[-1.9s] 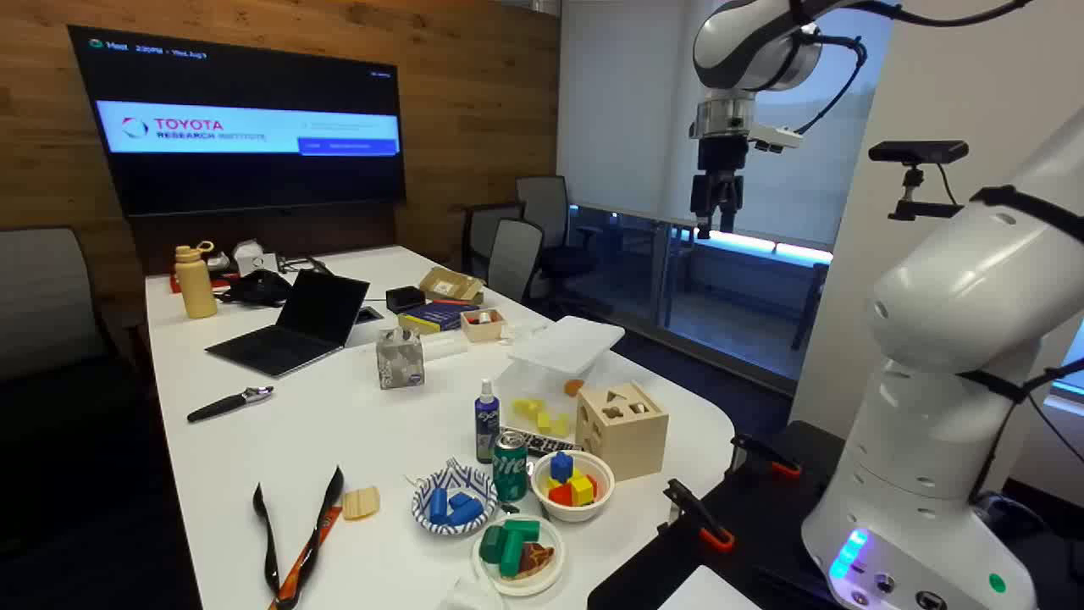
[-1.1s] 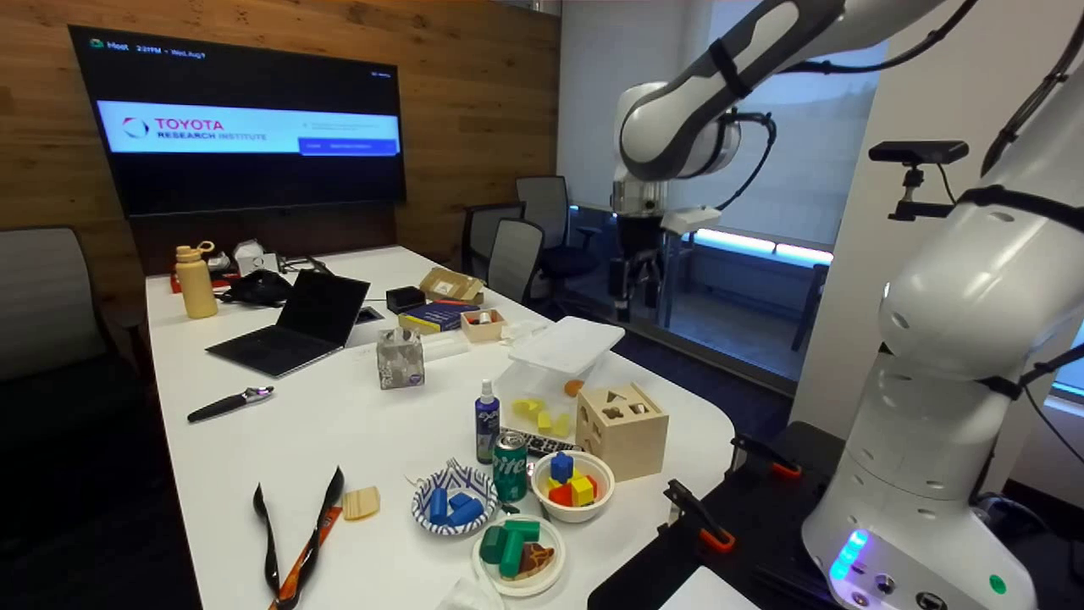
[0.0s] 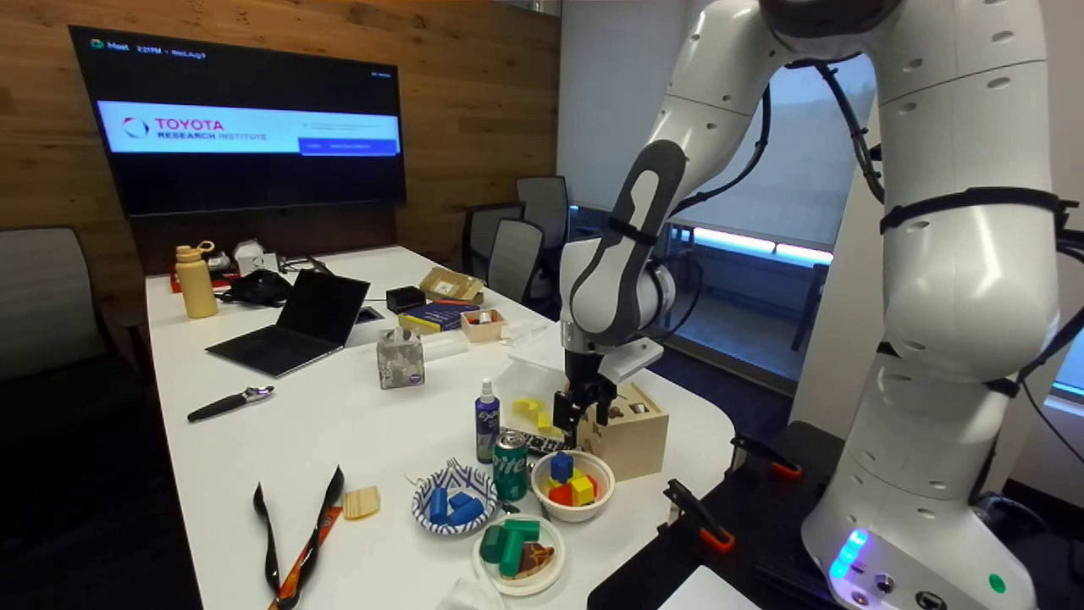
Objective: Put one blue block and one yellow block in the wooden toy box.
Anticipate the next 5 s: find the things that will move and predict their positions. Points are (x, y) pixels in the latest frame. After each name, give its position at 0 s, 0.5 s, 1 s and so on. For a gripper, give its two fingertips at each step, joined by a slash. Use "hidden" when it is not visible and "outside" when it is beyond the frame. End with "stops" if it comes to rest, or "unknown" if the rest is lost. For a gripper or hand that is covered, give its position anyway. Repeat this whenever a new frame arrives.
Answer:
blue block: (561, 466) (561, 466) (561, 466) (559, 461) (557, 456) (557, 448) (574, 406) (592, 369) (602, 381) (612, 393) (617, 401)
gripper: (600, 423)/(572, 444) (586, 446)/(558, 468) (580, 447)/(555, 471) (571, 452)/(548, 474) (565, 458)/(555, 469) (561, 440)/(550, 451) (557, 387)/(542, 393) (604, 365)/(586, 368) (630, 379)/(612, 382) (629, 392)/(611, 394) (628, 395)/(610, 397)

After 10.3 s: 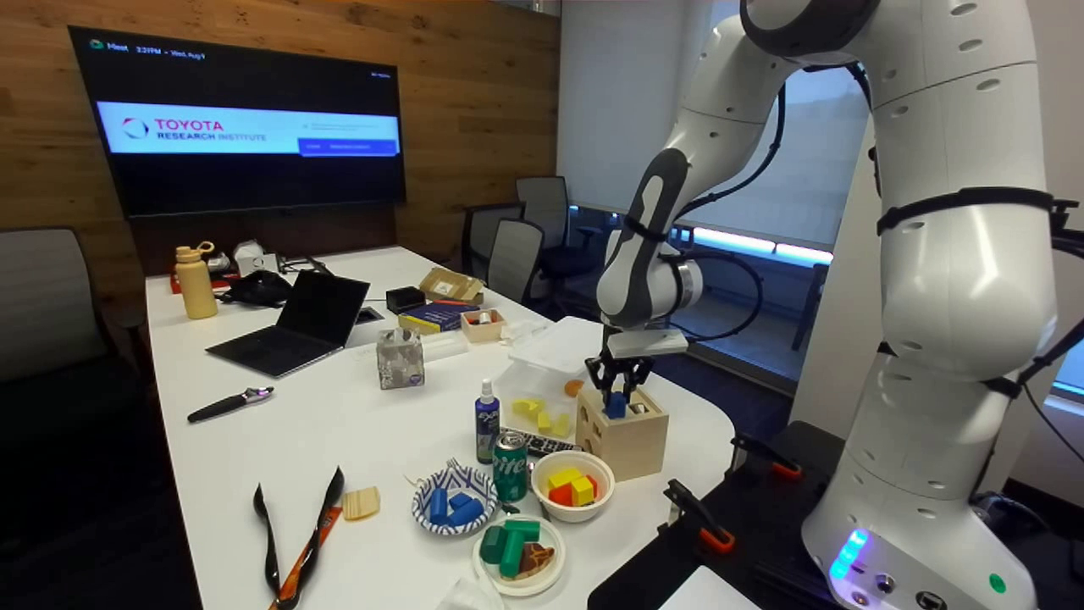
yellow block: (581, 490) (581, 490) (580, 492) (579, 493) (579, 493) (579, 493) (579, 493) (579, 493) (578, 493) (574, 486) (573, 453)
gripper: (625, 400)/(608, 403) (623, 412)/(606, 415) (630, 410)/(603, 415) (631, 395)/(593, 403) (596, 398)/(558, 409) (604, 433)/(563, 446) (610, 456)/(569, 470) (604, 469)/(565, 482) (595, 486)/(565, 495) (581, 490)/(566, 494) (577, 452)/(563, 459)

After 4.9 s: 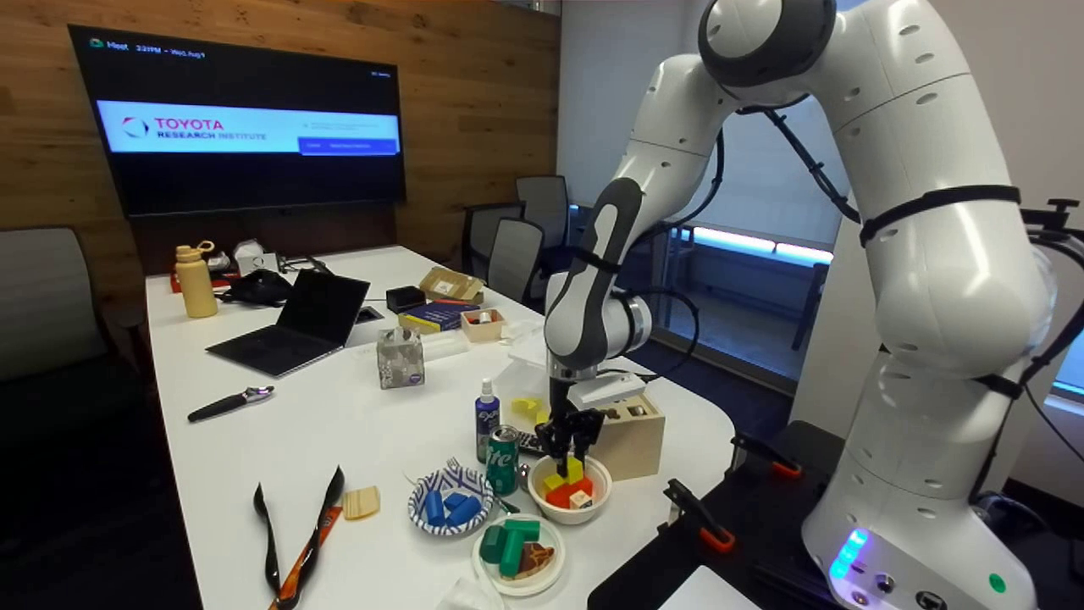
yellow block: (571, 469) (580, 409) (610, 401) (639, 397) (639, 407) stops
gripper: (577, 468)/(563, 474) (584, 408)/(570, 413) (624, 383)/(610, 387) (646, 397)/(631, 399) (647, 407)/(632, 408) (647, 407)/(632, 408) (647, 406)/(632, 407) (646, 404)/(624, 406) (652, 392)/(614, 396) (651, 393)/(613, 397) (646, 400)/(619, 403)

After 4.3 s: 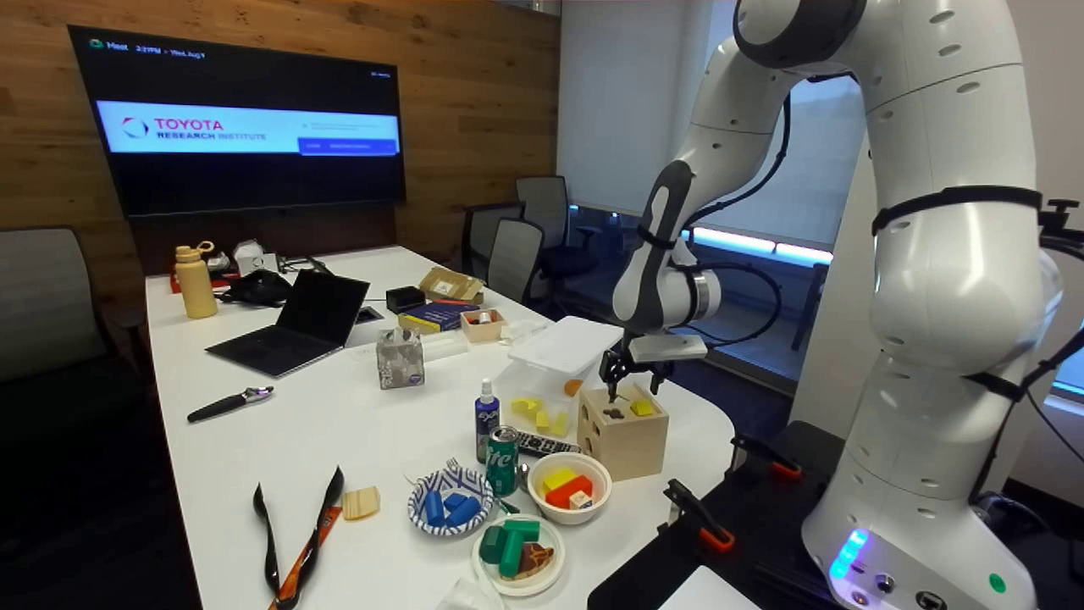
gripper: (652, 392)/(614, 396) (649, 397)/(615, 400) (643, 406)/(629, 407) (644, 403)/(630, 404) (645, 399)/(631, 399) (654, 397)/(640, 396) (646, 399)/(632, 398) stops

